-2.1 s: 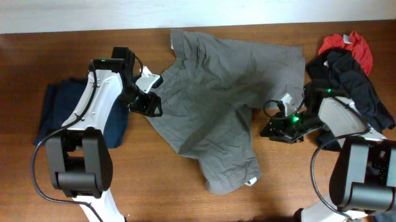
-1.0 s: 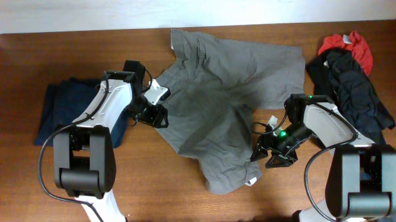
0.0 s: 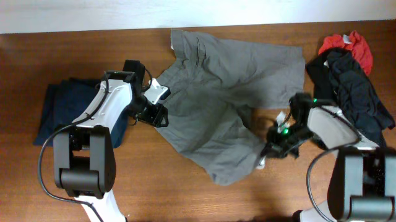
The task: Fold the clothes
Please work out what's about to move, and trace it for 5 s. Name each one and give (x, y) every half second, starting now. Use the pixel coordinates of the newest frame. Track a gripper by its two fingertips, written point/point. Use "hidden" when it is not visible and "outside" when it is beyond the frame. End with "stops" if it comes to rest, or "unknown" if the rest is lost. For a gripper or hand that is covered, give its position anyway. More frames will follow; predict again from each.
grey shorts: (225, 99) (230, 97) (230, 97) (230, 97) (230, 95) (230, 95) (231, 96) (231, 94) (230, 88) (230, 91) (233, 94)
robot's right gripper: (262, 155)/(262, 155) (282, 126)/(299, 132) (271, 144)/(287, 150) (267, 152)/(276, 157) (282, 128)/(283, 129) (287, 124)/(289, 125) (276, 145)/(290, 153) (283, 139)/(283, 139) (271, 105)/(271, 105) (276, 105)/(286, 106) (287, 127)/(301, 133)

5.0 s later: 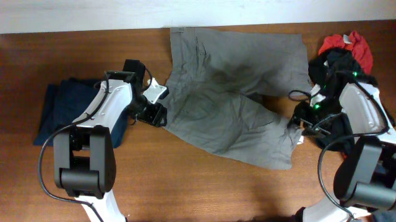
grey shorts: (233, 94) (231, 94) (228, 95) (214, 99) (213, 100) (213, 100) (213, 98) (213, 91) (210, 89) (212, 94) (212, 95)
robot's left gripper: (151, 119)/(165, 124) (141, 111)/(159, 116) (154, 124)/(154, 124) (123, 102)/(123, 102) (123, 103)/(123, 103) stops
robot's right gripper: (287, 127)/(301, 133) (284, 130)/(298, 136) (282, 129)/(297, 137) (279, 137)/(292, 143) (265, 141)/(274, 148) (254, 142)/(263, 150) (260, 136)/(260, 136) (275, 104)/(275, 104) (267, 95)/(268, 95) (272, 112)/(280, 118) (262, 116)/(271, 125)

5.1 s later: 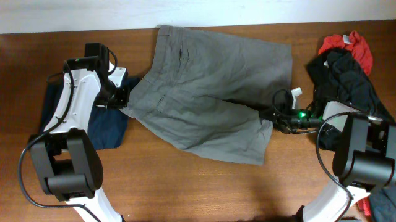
robot's right gripper: (260, 114)/(266, 122) (260, 102)/(259, 104) (272, 98)/(277, 100) (279, 126)/(289, 133) (259, 162)/(269, 168) (255, 160)/(255, 160) (278, 149)/(279, 150) (273, 148)/(287, 152) (254, 145)/(264, 148) (250, 129)/(250, 129) (261, 115)/(278, 118)

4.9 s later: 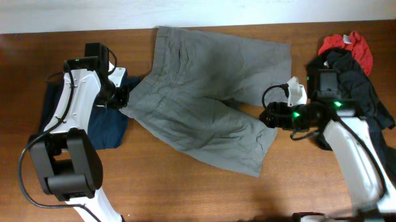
robot's left gripper: (121, 106)/(121, 106) (121, 106)/(121, 106) (121, 106)/(121, 106) (121, 106)/(121, 106) (121, 106)/(121, 106) (121, 106)/(121, 106) (122, 105)/(122, 105) (121, 94)/(121, 94) (121, 95)/(121, 95) (108, 91)/(125, 92) (129, 86)/(136, 87)
robot's right gripper: (261, 117)/(278, 120) (252, 131)/(255, 131) (252, 131)/(264, 131) (252, 141)/(253, 141) (258, 131)/(259, 131) (266, 113)/(280, 118) (272, 135)/(288, 141) (250, 165)/(263, 169) (240, 176)/(250, 177) (269, 132)/(281, 135) (278, 120)/(281, 121)

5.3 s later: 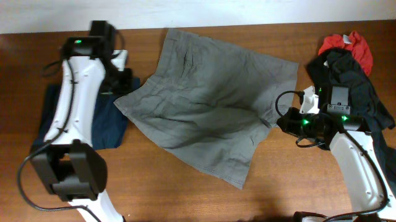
folded navy garment: (85, 113) (78, 115) (70, 118) (62, 120) stops
robot's left gripper: (118, 92)/(123, 92) (106, 114)/(106, 114) (92, 119)/(92, 119) (73, 118)/(74, 118) (98, 83)/(100, 82) (131, 79)/(134, 79) (138, 83)/(149, 83) (139, 80)/(139, 80) (141, 94)/(144, 95) (144, 110)/(148, 110) (140, 122)/(144, 122)
robot's right gripper: (278, 122)/(281, 123) (278, 123)/(281, 125) (277, 126)/(281, 128) (278, 120)/(283, 122) (280, 100)/(280, 100) (271, 85)/(271, 85) (276, 57)/(280, 61) (321, 42)/(328, 48) (341, 57)/(360, 64) (300, 103)/(317, 112) (262, 129)/(274, 134)

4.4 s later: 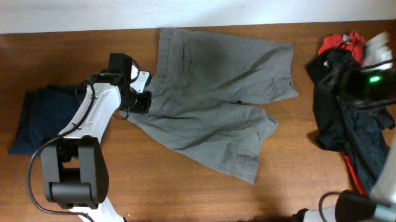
grey shorts: (210, 101) (211, 101) (212, 101) (217, 102) (217, 102) (217, 102) (217, 106) (219, 109) (221, 112) stops
robot's left gripper: (143, 107)/(147, 107) (141, 120)/(144, 121) (140, 122)/(143, 123) (137, 122)/(141, 122) (137, 121)/(141, 122) (137, 121)/(141, 122) (137, 121)/(141, 122) (137, 123)/(140, 124) (150, 84)/(160, 88) (161, 97)/(165, 98) (160, 100)/(162, 101)
robot's right gripper: (314, 89)/(333, 98) (262, 127)/(278, 132) (271, 144)/(271, 144) (273, 146)/(288, 153) (254, 159)/(268, 165) (248, 179)/(259, 183) (257, 187)/(257, 187) (259, 188)/(266, 189) (251, 158)/(276, 167) (277, 144)/(290, 153) (283, 146)/(283, 146)

